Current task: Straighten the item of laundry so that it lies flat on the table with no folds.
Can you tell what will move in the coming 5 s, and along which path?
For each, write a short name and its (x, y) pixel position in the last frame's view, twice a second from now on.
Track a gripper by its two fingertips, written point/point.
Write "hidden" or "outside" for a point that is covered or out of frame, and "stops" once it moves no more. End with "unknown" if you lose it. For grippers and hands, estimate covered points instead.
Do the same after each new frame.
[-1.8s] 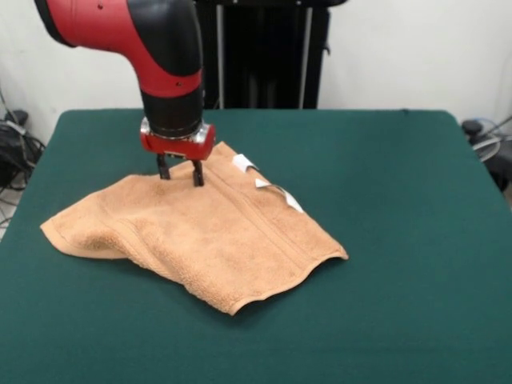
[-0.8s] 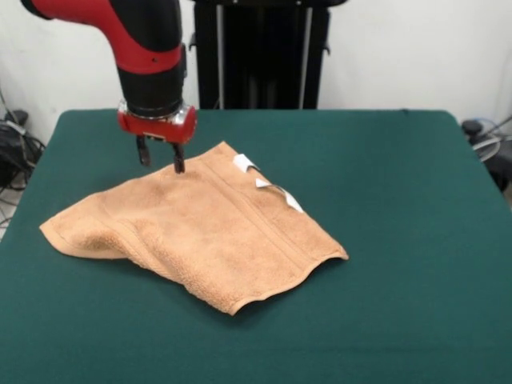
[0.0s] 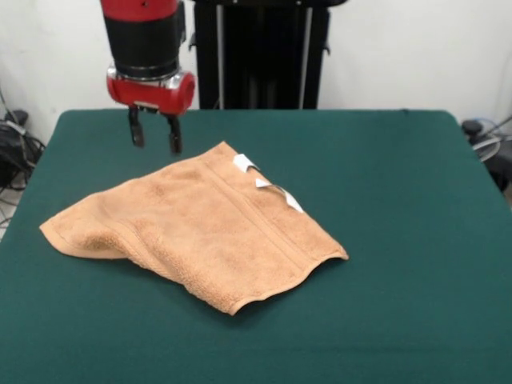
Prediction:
robot gripper: (139, 146)/(177, 153) (154, 134)/(192, 140) (181, 136)/(220, 141) (218, 144)/(259, 147) (239, 168)/(279, 170) (251, 182)/(287, 186) (255, 186)/(289, 191) stops

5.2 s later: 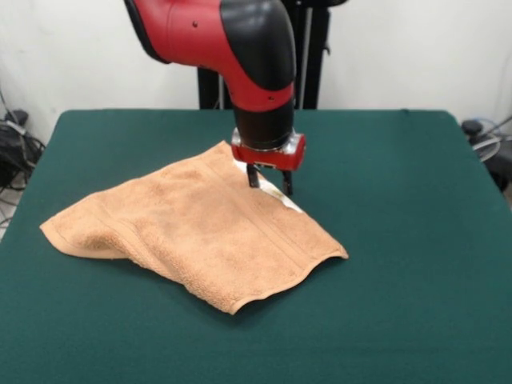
robot gripper: (254, 187)/(288, 194) (254, 187)/(288, 196) (254, 187)/(288, 197) (254, 186)/(288, 197) (254, 186)/(288, 197) (254, 186)/(287, 196) (254, 186)/(285, 194) (254, 186)/(285, 193) (254, 186)/(283, 192) (254, 185)/(279, 191) (255, 185)/(277, 190)

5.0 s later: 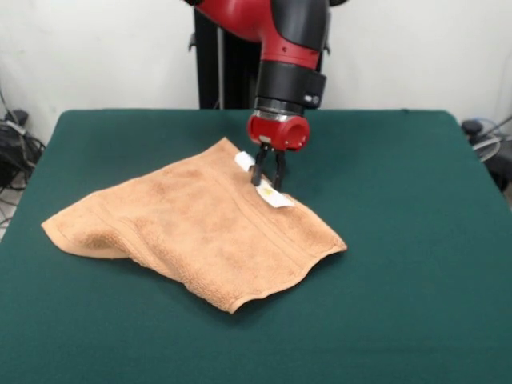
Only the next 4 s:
robot gripper: (255, 185)/(277, 190) (259, 183)/(285, 190) (259, 183)/(290, 189) (259, 183)/(292, 187) (257, 184)/(292, 187) (256, 185)/(290, 187) stops

